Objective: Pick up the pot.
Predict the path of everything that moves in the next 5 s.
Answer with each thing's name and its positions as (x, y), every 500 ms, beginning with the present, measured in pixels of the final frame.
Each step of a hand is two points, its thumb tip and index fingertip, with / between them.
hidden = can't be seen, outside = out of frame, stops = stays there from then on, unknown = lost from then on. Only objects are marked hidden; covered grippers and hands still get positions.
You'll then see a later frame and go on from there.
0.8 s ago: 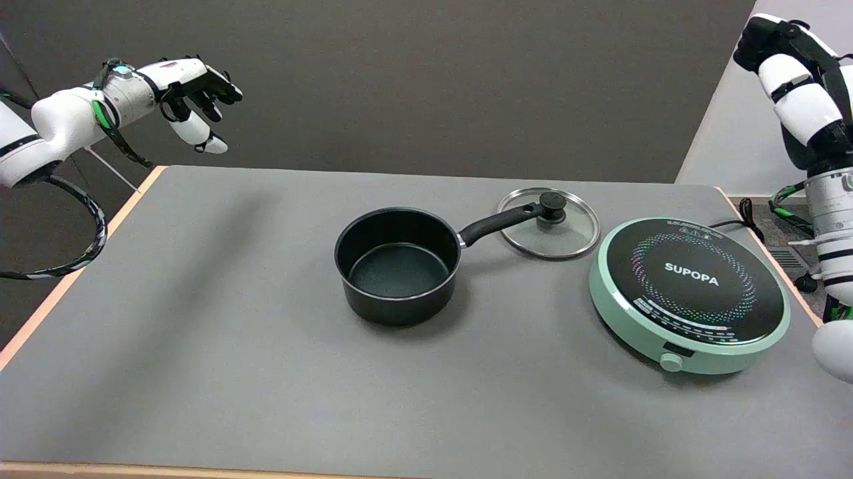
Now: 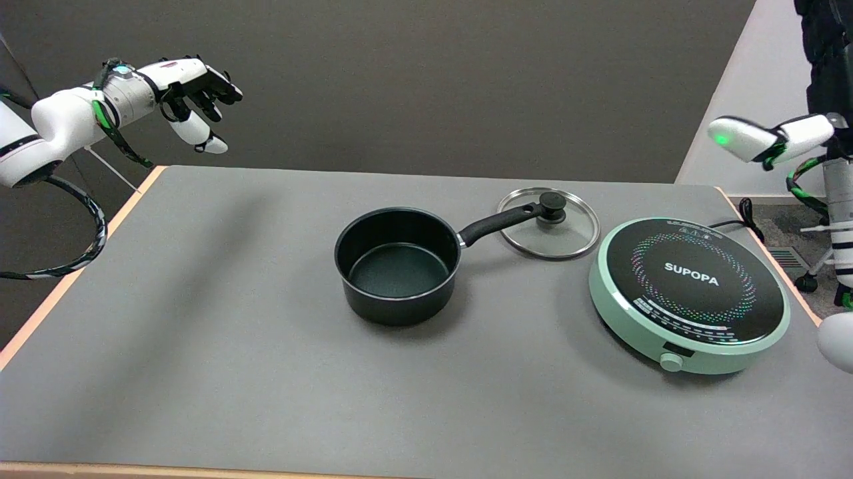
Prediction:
right robot hand: (713, 129)/(805, 0) (621, 172)/(694, 0) (532, 222)/(568, 39) (485, 271)/(482, 102) (488, 300)/(454, 146) (500, 306)/(445, 166) (508, 303)/(437, 178) (511, 300)/(435, 185) (511, 296)/(435, 189) (510, 292)/(436, 192) (506, 291)/(435, 192)

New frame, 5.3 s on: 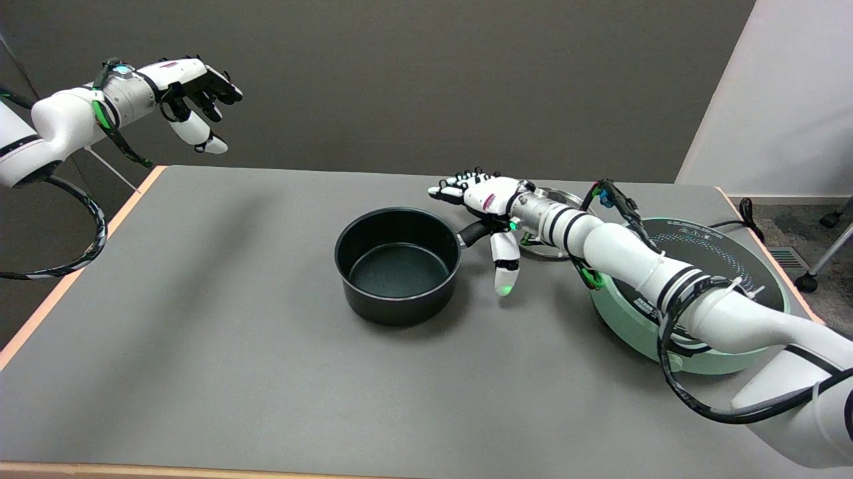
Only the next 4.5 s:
black saucepan: (408, 262) (408, 262) (408, 262) (408, 261) (409, 259) (407, 252) (407, 232) (407, 212) (442, 168) (514, 133)
right robot hand: (503, 293)/(431, 192) (492, 271)/(462, 224) (489, 278)/(468, 229) (487, 282)/(470, 237) (481, 283)/(473, 243) (481, 266)/(473, 238) (477, 242)/(473, 225) (480, 226)/(476, 210) (518, 197)/(514, 178) (591, 174)/(589, 149)

